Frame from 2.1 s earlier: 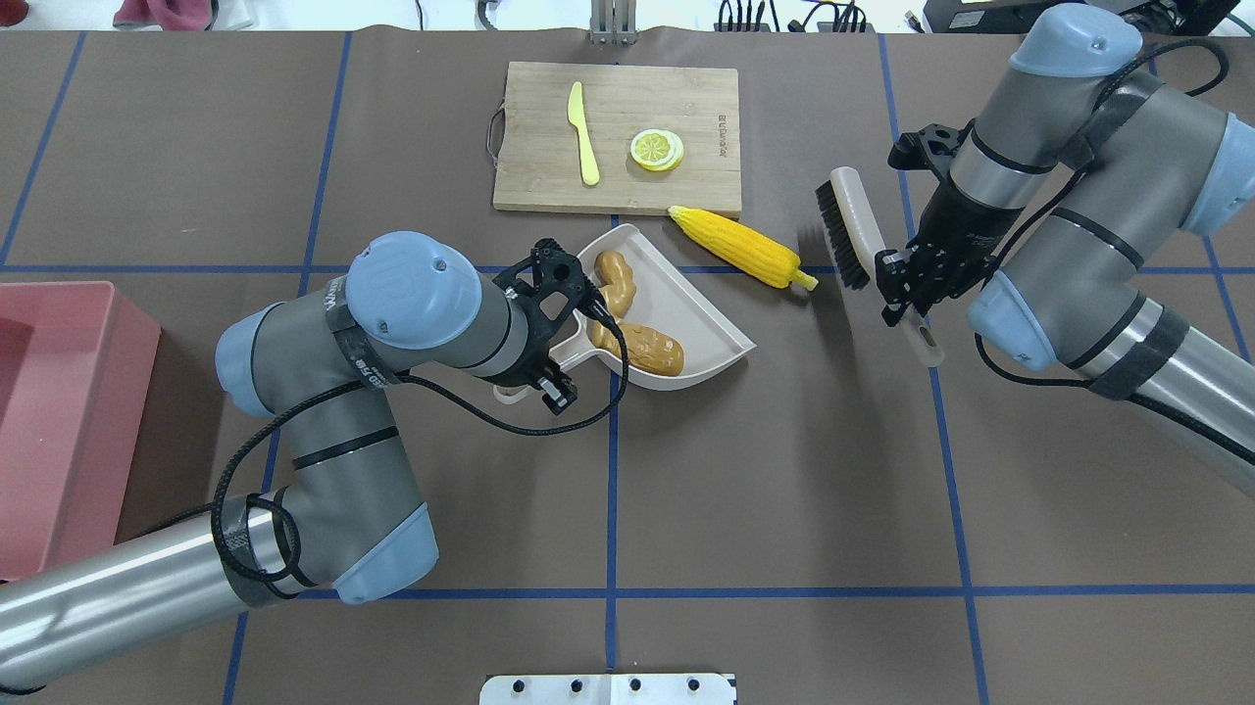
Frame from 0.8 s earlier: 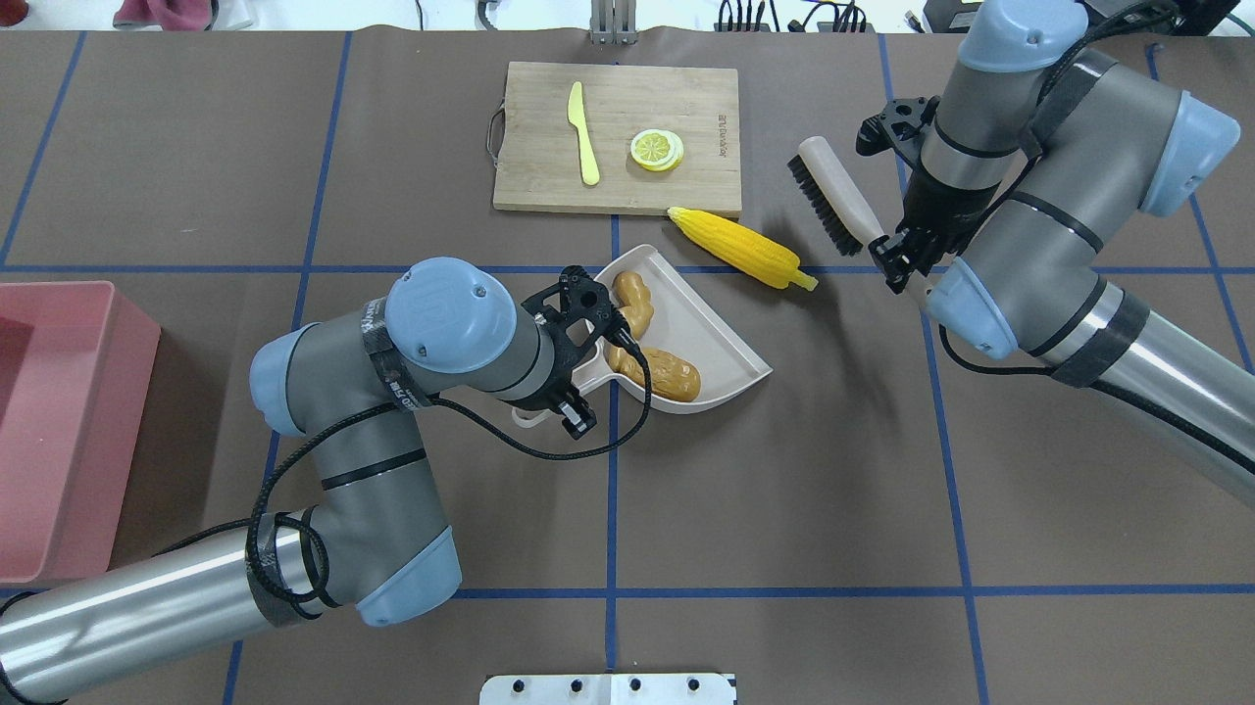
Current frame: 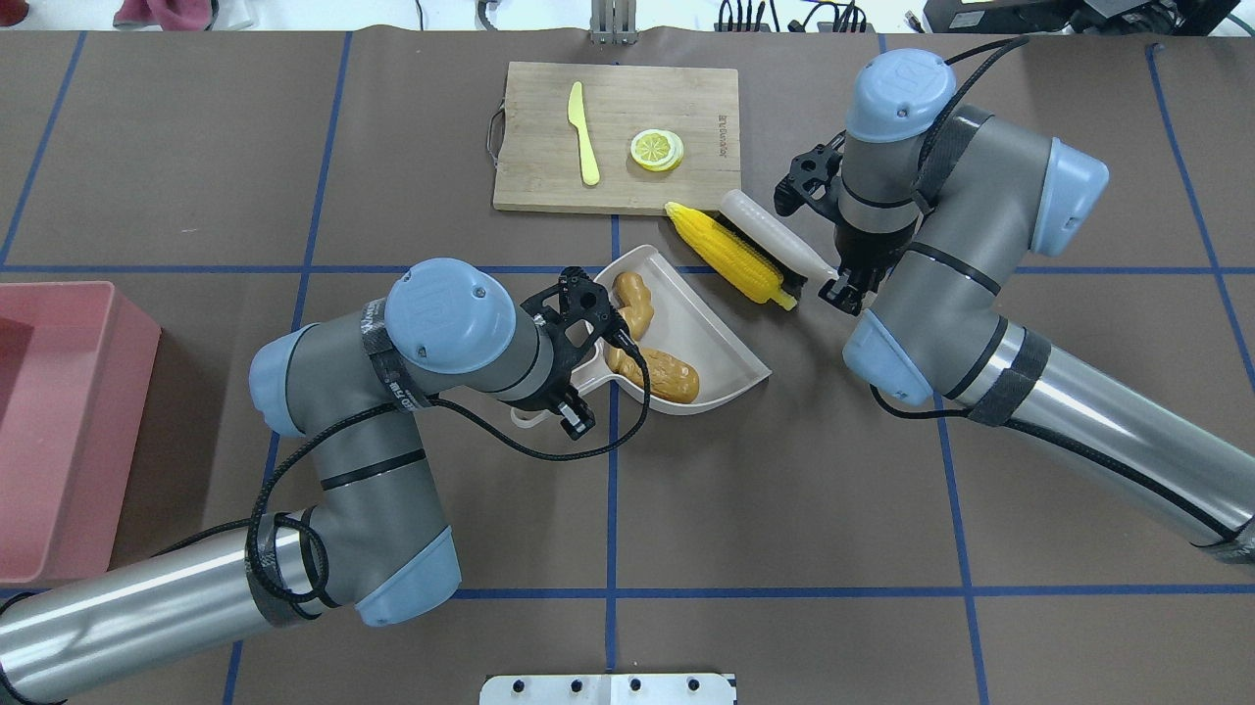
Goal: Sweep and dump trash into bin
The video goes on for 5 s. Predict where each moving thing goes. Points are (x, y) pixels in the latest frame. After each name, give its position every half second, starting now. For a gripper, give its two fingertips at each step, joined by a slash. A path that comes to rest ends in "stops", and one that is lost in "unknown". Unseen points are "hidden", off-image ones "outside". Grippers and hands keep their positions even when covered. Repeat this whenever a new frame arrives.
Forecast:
white dustpan: (661, 337) (661, 337) (668, 339) (677, 342) (685, 344) (707, 310) (731, 270) (614, 263) (483, 260) (353, 257) (231, 302)
white brush with black bristles: (792, 255) (744, 271) (747, 276) (755, 281) (764, 285) (888, 222) (1033, 147) (1067, 185) (1091, 232) (1115, 280) (1116, 300)
yellow corn cob: (730, 257) (701, 278) (697, 286) (696, 292) (694, 299) (715, 267) (739, 228) (622, 222) (493, 219) (363, 216) (237, 278)
brown potato: (657, 372) (657, 372) (666, 373) (676, 373) (687, 374) (707, 350) (730, 322) (612, 320) (483, 322) (353, 323) hidden
tan ginger root: (631, 309) (631, 309) (637, 312) (644, 314) (650, 317) (669, 285) (691, 248) (577, 245) (452, 246) (327, 247) hidden
robot's left gripper: (563, 388)/(579, 409) (563, 388)/(579, 409) (565, 388)/(581, 409) (578, 387)/(594, 409) (584, 386)/(600, 408) (594, 366)/(610, 390) (611, 332)/(628, 358) (544, 310)/(560, 337) (397, 317)/(412, 346) (236, 336)/(251, 365) (66, 364)/(85, 391)
robot's right gripper: (847, 313)/(860, 299) (799, 331)/(812, 317) (774, 354)/(789, 341) (792, 374)/(808, 359) (830, 359)/(847, 342) (878, 323)/(897, 306) (1084, 228)/(1107, 212) (1177, 324)/(1202, 318) (1137, 345)/(1160, 345) (1130, 352)/(1151, 352) (1125, 377)/(1148, 378)

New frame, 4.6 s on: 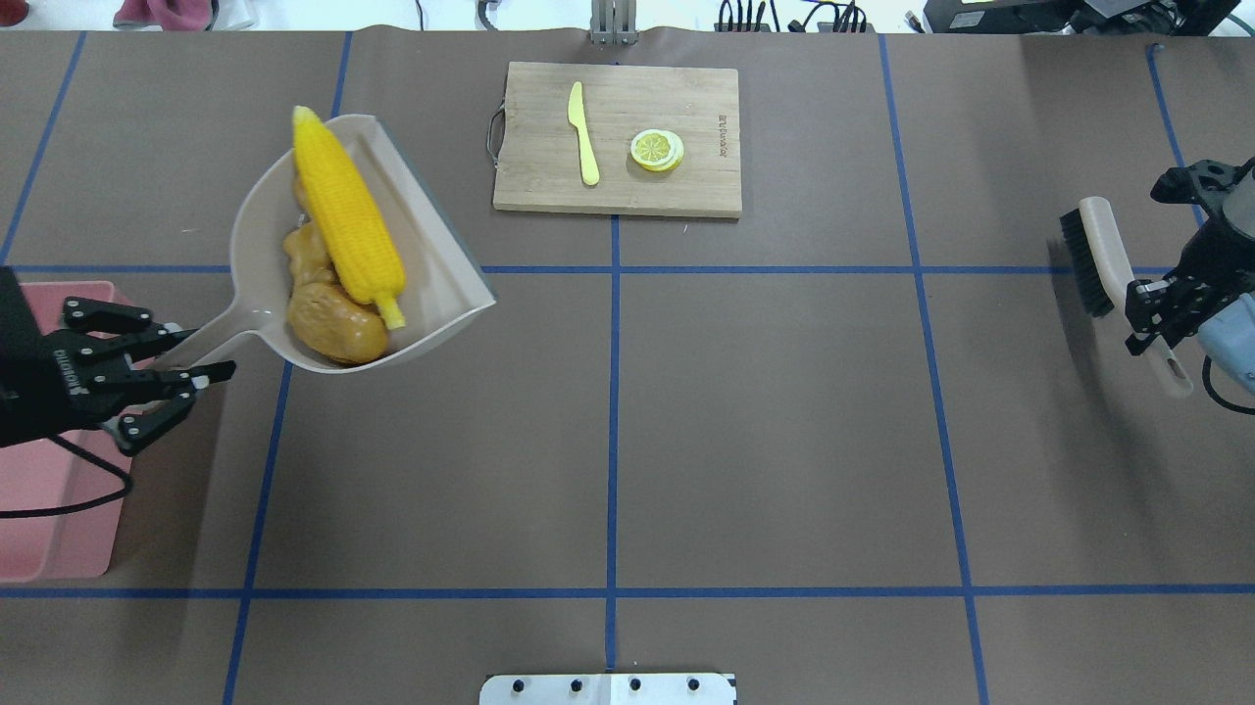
white dustpan: (337, 257) (217, 308) (96, 360) (4, 428) (6, 490) (7, 506) (9, 521) (10, 537) (12, 557) (13, 559) (11, 541)
white brush with black bristles: (1118, 286) (1116, 302) (1115, 317) (1114, 330) (1109, 331) (1103, 331) (1099, 335) stops
yellow corn cob: (347, 215) (222, 286) (97, 357) (2, 411) hidden hidden hidden hidden hidden (29, 471) (35, 469)
brown potato: (337, 323) hidden hidden hidden hidden hidden hidden hidden hidden hidden (29, 463)
robot's left gripper: (210, 341)/(226, 369) (50, 368)/(70, 395) outside outside outside outside outside outside outside outside outside
robot's right gripper: (1129, 354)/(1150, 354) (1127, 381)/(1149, 382) (1129, 399)/(1150, 400) (1123, 399)/(1145, 400) (1119, 399)/(1141, 400) (1112, 398)/(1134, 398) (1094, 393)/(1153, 394) (1087, 346)/(1161, 347) (1216, 271)/outside outside outside

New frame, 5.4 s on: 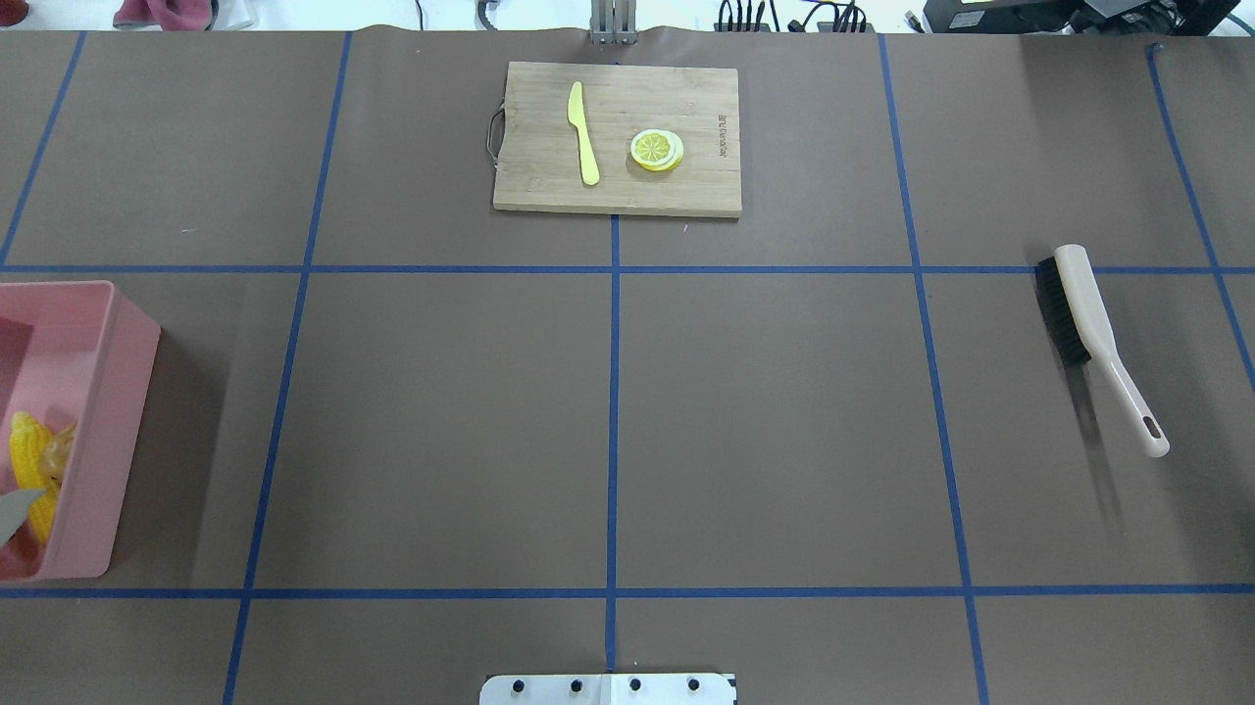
white dustpan: (8, 513) (8, 461) (8, 407) (5, 298) (4, 174) (24, 119) (78, 118) (167, 121) (288, 148) (353, 231) (390, 291)
robot's left gripper: outside outside outside outside outside outside outside (28, 211)/(48, 226) (145, 188)/(153, 218) (232, 242)/(233, 271) (287, 309)/(285, 336)

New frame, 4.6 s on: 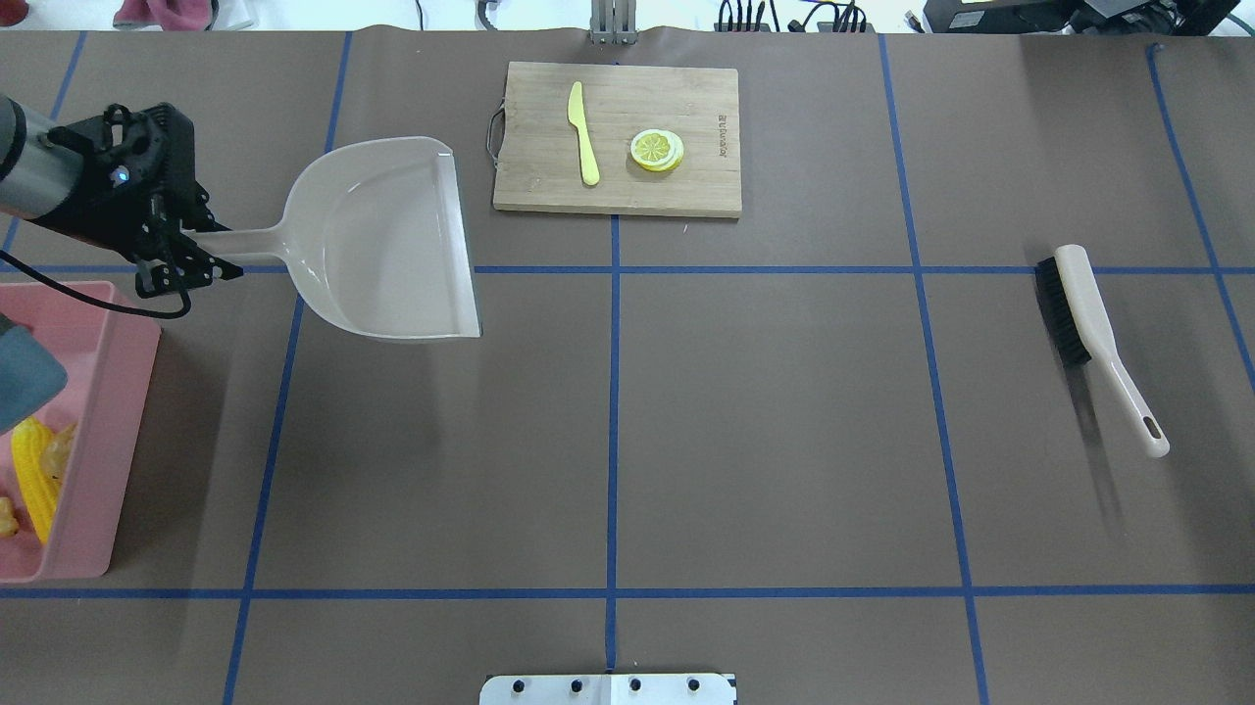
white dustpan: (361, 241) (394, 298) (426, 350) stops
robot's left gripper: (239, 249)/(239, 278) (293, 315)/(291, 342) (329, 339)/(326, 364) (330, 305)/(325, 357) (275, 237)/(284, 314) (172, 201)/(223, 261) outside/(15, 193) outside outside outside outside

